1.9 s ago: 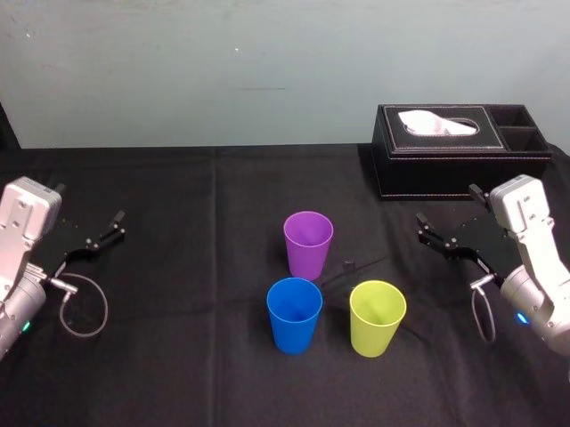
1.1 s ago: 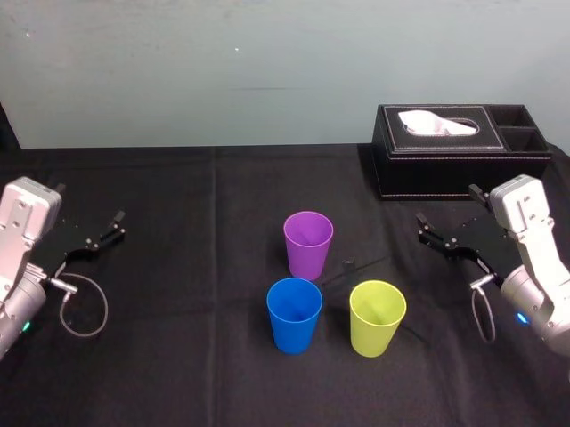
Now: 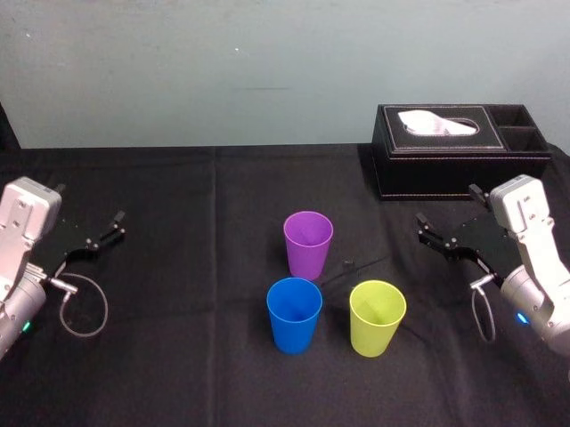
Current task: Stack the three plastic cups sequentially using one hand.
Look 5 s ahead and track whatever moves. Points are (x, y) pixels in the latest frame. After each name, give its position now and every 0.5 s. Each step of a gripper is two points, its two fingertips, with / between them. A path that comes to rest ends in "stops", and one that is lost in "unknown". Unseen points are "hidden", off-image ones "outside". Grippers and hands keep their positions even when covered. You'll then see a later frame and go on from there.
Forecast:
right gripper: (419, 216)/(472, 188) (419, 216)/(472, 188) (419, 216)/(472, 188) (423, 218)/(476, 189) (437, 236)/(487, 206) (453, 274)/(497, 236) (450, 318)/(487, 272) (431, 341)/(465, 290) (412, 351)/(444, 298) (399, 350)/(430, 297) (386, 345)/(416, 294)

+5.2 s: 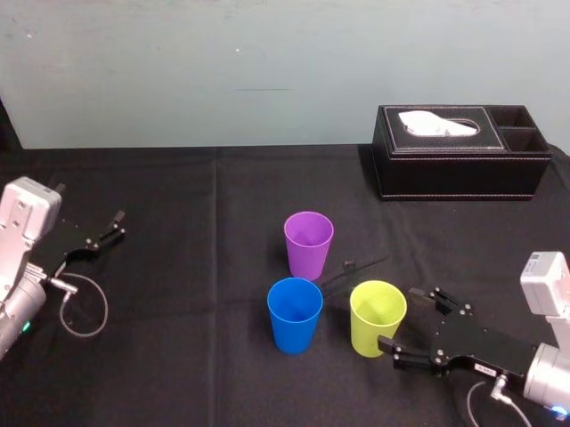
lime green plastic cup: (377, 318) (377, 318) (377, 317) (377, 317) (378, 314) (395, 291) (387, 260) (356, 225) (330, 203) (316, 198) (309, 199)
right gripper: (380, 342)/(411, 292) (368, 337)/(399, 288) (362, 333)/(392, 288) (364, 329)/(390, 294) (366, 327)/(391, 292) (382, 305)/(410, 270) (372, 272)/(401, 237) (341, 235)/(370, 202) (315, 211)/(345, 180) (301, 206)/(329, 176) (294, 205)/(322, 176)

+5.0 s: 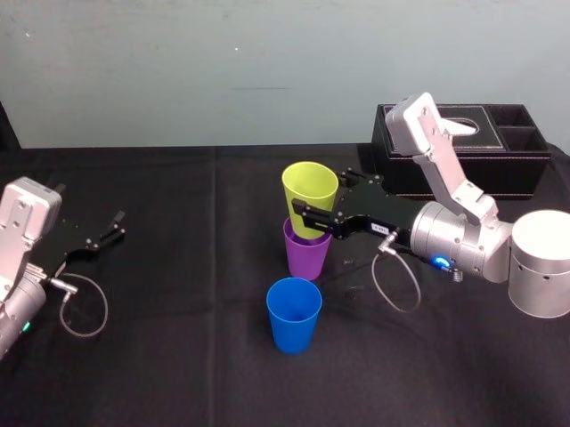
lime green plastic cup: (309, 198) (308, 206) (307, 221) (307, 237) stops
right gripper: (294, 205)/(322, 176) (293, 213)/(321, 183) (292, 219)/(323, 187) (290, 221)/(328, 183) (299, 223)/(335, 182) (319, 260)/(349, 213) (324, 294)/(346, 242) (325, 326)/(341, 270) (314, 342)/(326, 286) (301, 345)/(313, 288) (288, 337)/(301, 281)

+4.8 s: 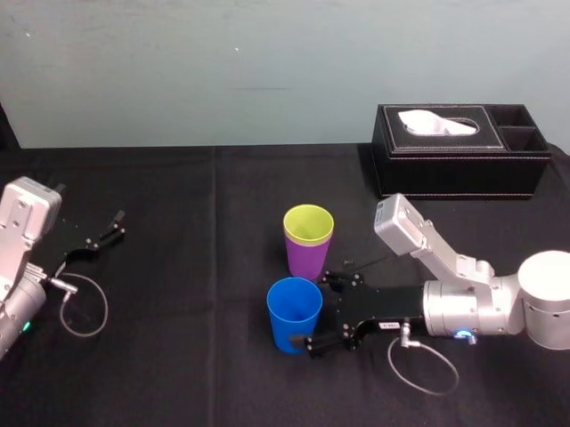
blue plastic cup: (294, 314) (294, 314) (294, 313) (295, 308) (300, 296) (307, 274) (313, 234) (312, 206) (310, 195) (310, 197) (310, 202)
right gripper: (291, 340)/(303, 283) (281, 333)/(297, 278) (281, 329)/(295, 283) (283, 322)/(296, 282) (286, 311)/(301, 271) (293, 288)/(309, 249) (297, 248)/(316, 210) (295, 218)/(315, 183) (293, 206)/(314, 172) (294, 208)/(313, 174) (293, 213)/(313, 179)

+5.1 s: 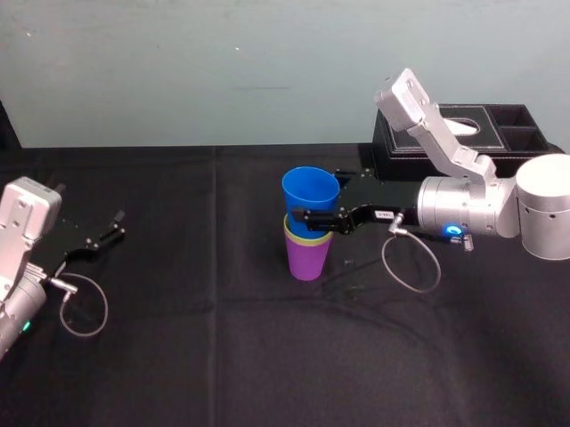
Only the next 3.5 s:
blue plastic cup: (310, 204) (310, 204) (308, 232) stops
right gripper: (293, 214)/(313, 181) (292, 216)/(314, 180) (291, 219)/(320, 177) (291, 219)/(320, 177) (305, 203)/(337, 165) (337, 181)/(375, 149) (367, 186)/(406, 158) (372, 192)/(411, 165)

